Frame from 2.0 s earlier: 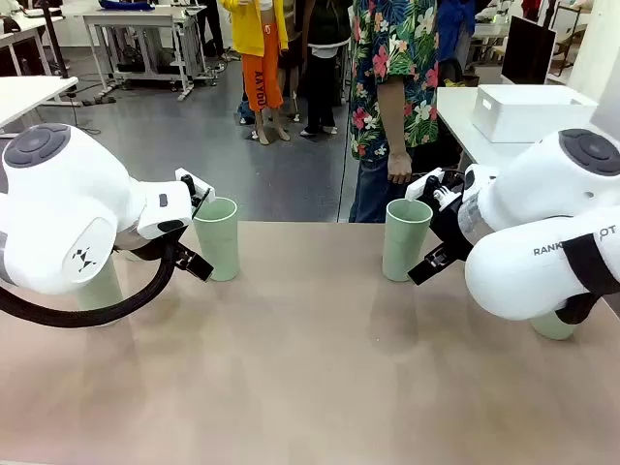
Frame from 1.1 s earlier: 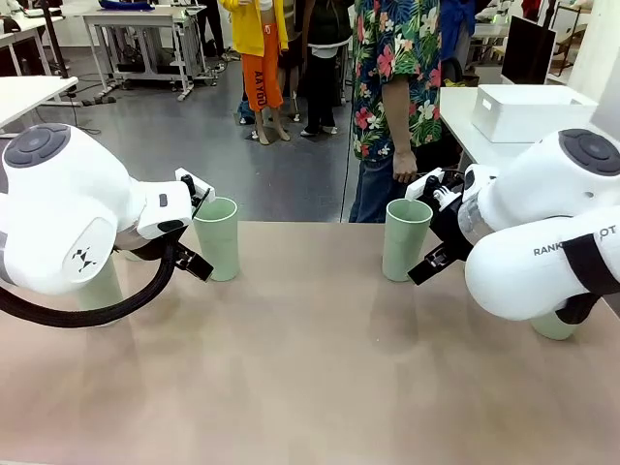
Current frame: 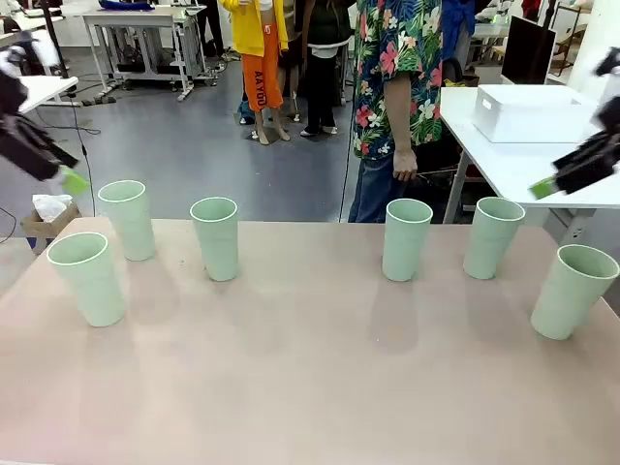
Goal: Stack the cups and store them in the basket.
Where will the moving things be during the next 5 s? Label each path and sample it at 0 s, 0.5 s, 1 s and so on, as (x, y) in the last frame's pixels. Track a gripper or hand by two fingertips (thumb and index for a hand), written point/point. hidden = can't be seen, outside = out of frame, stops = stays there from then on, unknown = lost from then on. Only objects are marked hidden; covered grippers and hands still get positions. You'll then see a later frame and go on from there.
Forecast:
hand on the left: (415, 177)/(408, 180) (415, 177)/(409, 180) (416, 177)/(409, 180) (417, 177)/(410, 180) (417, 177)/(410, 180) (417, 178)/(410, 181) (414, 178)/(407, 180) (411, 177)/(404, 179) (393, 174)/(387, 176) (352, 171)/(345, 174) (316, 184)/(310, 187)
robot's left gripper: (88, 191)/(81, 167) (6, 192)/(21, 165) outside outside/(2, 168) outside/(2, 162) stops
robot's right gripper: (549, 173)/(526, 194) outside/(618, 175) outside outside outside stops

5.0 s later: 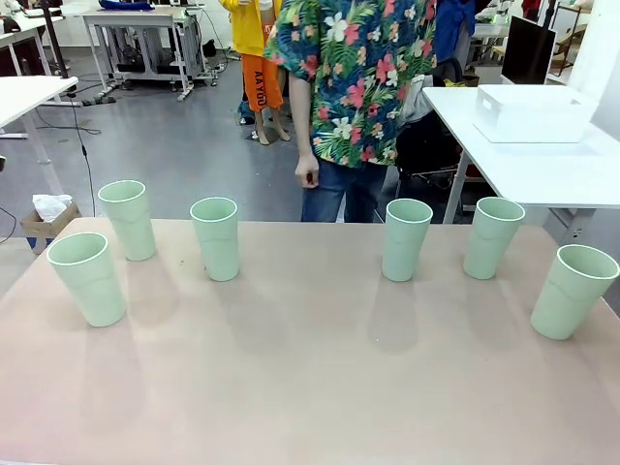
hand on the left: (316, 184)/(310, 187) (272, 199)/(268, 203) (265, 203)/(260, 207) (256, 202)/(252, 206) (264, 212)/(260, 216) (254, 206)/(249, 210) (261, 203)/(256, 207) (268, 201)/(263, 204) stops
hand on the right: outside (372, 182)/(375, 186) (367, 193)/(371, 197) (370, 198)/(373, 201) (376, 201)/(379, 204) (368, 198)/(371, 201) (368, 197)/(372, 201) (368, 197)/(372, 201) (369, 198)/(373, 202) stops
robot's left gripper: outside/(3, 164) outside/(3, 164) outside/(3, 164) outside/(3, 164) outside/(3, 164) outside/(3, 164) outside/(4, 164) (4, 199)/(28, 178) outside/(26, 196) (4, 250)/(33, 221) (21, 265)/(49, 237)
robot's right gripper: outside outside outside outside outside outside outside outside outside outside (610, 246)/outside

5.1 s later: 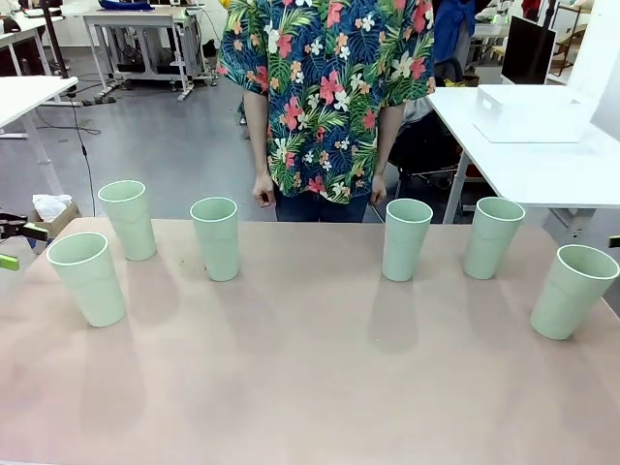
robot's left gripper: (20, 265)/(48, 236) (22, 267)/(50, 239) (31, 278)/(63, 251) (40, 283)/(72, 255) (39, 286)/(73, 257) (38, 284)/(74, 254) (37, 283)/(75, 252) (34, 285)/(74, 253) (53, 292)/(90, 260) (64, 297)/(99, 265) (76, 292)/(108, 259)
robot's right gripper: (611, 245)/outside (609, 247)/outside (585, 260)/(615, 284) (572, 270)/(604, 294) (566, 274)/(598, 299) (563, 275)/(596, 301) (564, 280)/(602, 307) (561, 283)/(600, 310) (558, 284)/(597, 311) (557, 287)/(596, 313) (556, 290)/(595, 317)

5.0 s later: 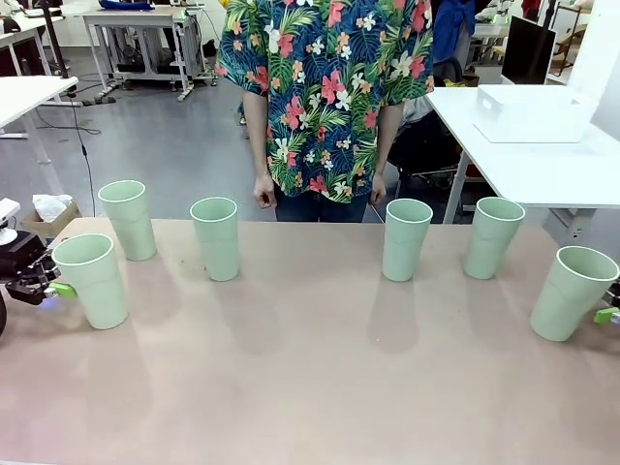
light green plastic cup: (93, 280) (94, 281) (94, 281) (94, 281) (95, 281) (99, 281) (101, 281) (104, 282) (103, 264) (101, 240) (98, 217)
light green plastic cup: (573, 293) (573, 294) (572, 296) (572, 297) (572, 297) (572, 297) (570, 297) (568, 297) (560, 282) (551, 263) (542, 244)
robot's left gripper: (76, 292)/(108, 259) (79, 296)/(110, 263) (83, 300)/(115, 267) (86, 302)/(118, 270) (91, 303)/(124, 270) (95, 305)/(129, 272) (99, 303)/(130, 272) (113, 299)/(131, 281) (107, 305)/(137, 276) (106, 275)/(135, 245) (103, 238)/(130, 206)
robot's right gripper: (556, 290)/(595, 317) (552, 294)/(591, 321) (550, 296)/(589, 322) (548, 295)/(586, 322) (544, 292)/(581, 320) (541, 291)/(578, 318) (539, 291)/(570, 315) (541, 297)/(554, 307) (537, 291)/(570, 315) (537, 269)/(566, 295) (518, 236)/(534, 261)

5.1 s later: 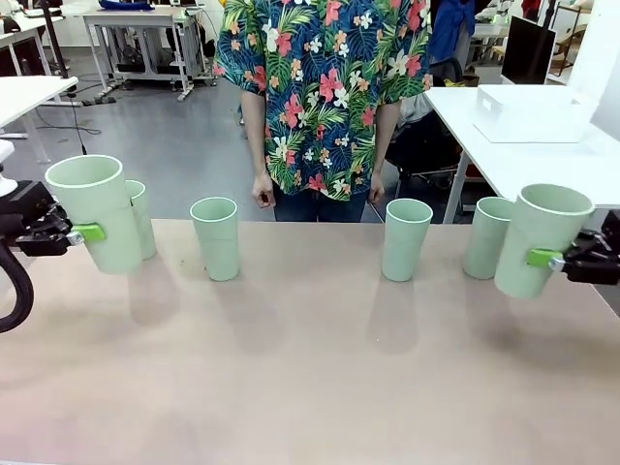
light green plastic cup: (98, 212) (108, 201) (118, 203) stops
light green plastic cup: (541, 240) (508, 220) (494, 217) (493, 220) stops
hand on the left: (272, 202)/(267, 206) (272, 202)/(267, 206) (273, 203)/(268, 207) (274, 203)/(269, 207) (274, 204)/(269, 208) (273, 205)/(268, 209) (273, 206)/(268, 210) (229, 193)/(217, 196) (168, 175)/(139, 176) (157, 151)/(113, 152) (133, 82)/(82, 83)
hand on the right: (370, 201)/(374, 204) (370, 201)/(374, 204) (370, 201)/(374, 204) (371, 201)/(375, 204) (371, 201)/(375, 205) (372, 202)/(376, 206) (372, 203)/(376, 207) (406, 197)/(416, 202) (456, 187)/(483, 193) (464, 165)/(510, 164) (476, 96)/(537, 89)
robot's left gripper: (104, 233)/(130, 202) (120, 214)/(141, 187) (128, 219)/(149, 192) stops
robot's right gripper: (512, 231)/(527, 255) (478, 206)/(488, 227) (466, 209)/(476, 229) stops

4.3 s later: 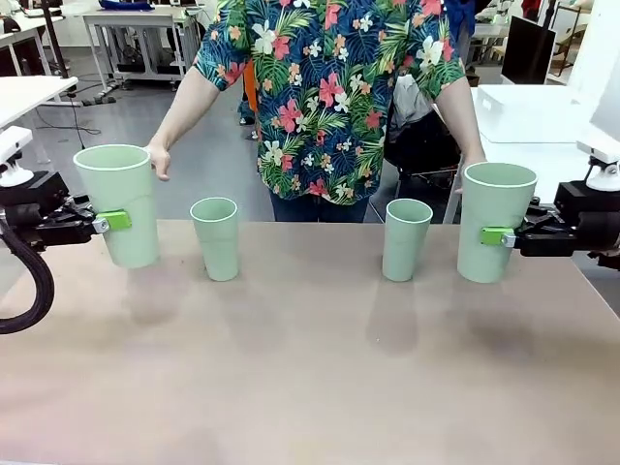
light green plastic cup: hidden hidden hidden (79, 34) (102, 95) (111, 170) stops
light green plastic cup: (217, 238) (217, 238) (217, 238) (217, 238) (217, 238) (217, 238) (217, 238) (217, 238) (193, 128) (111, 5) (104, 62)
light green plastic cup: (405, 239) (405, 239) (405, 239) (405, 239) (405, 239) (405, 239) (405, 239) (405, 239) (431, 117) (500, 31) (520, 94)
light green plastic cup: hidden hidden hidden (526, 74) (516, 126) (501, 187) stops
hand on the left: (167, 178)/(126, 179) (143, 110)/(94, 110) (119, 41)/(63, 41) (120, 8)/(43, 0) (136, 56)/(56, 10) (153, 141)/(66, 100) (191, 146)/(134, 122) (228, 195)/(180, 189) (219, 100)/(151, 66) (151, 0)/(77, 0) (148, 27)/(56, 0)
hand on the right: (459, 192)/(499, 194) (471, 124)/(526, 119) (483, 55)/(553, 45) (490, 41)/(584, 10) (483, 81)/(573, 48) (462, 148)/(552, 107) (406, 160)/(465, 163) (391, 197)/(441, 203) (411, 89)/(480, 76) (463, 5)/(552, 0) (481, 62)/(575, 17)

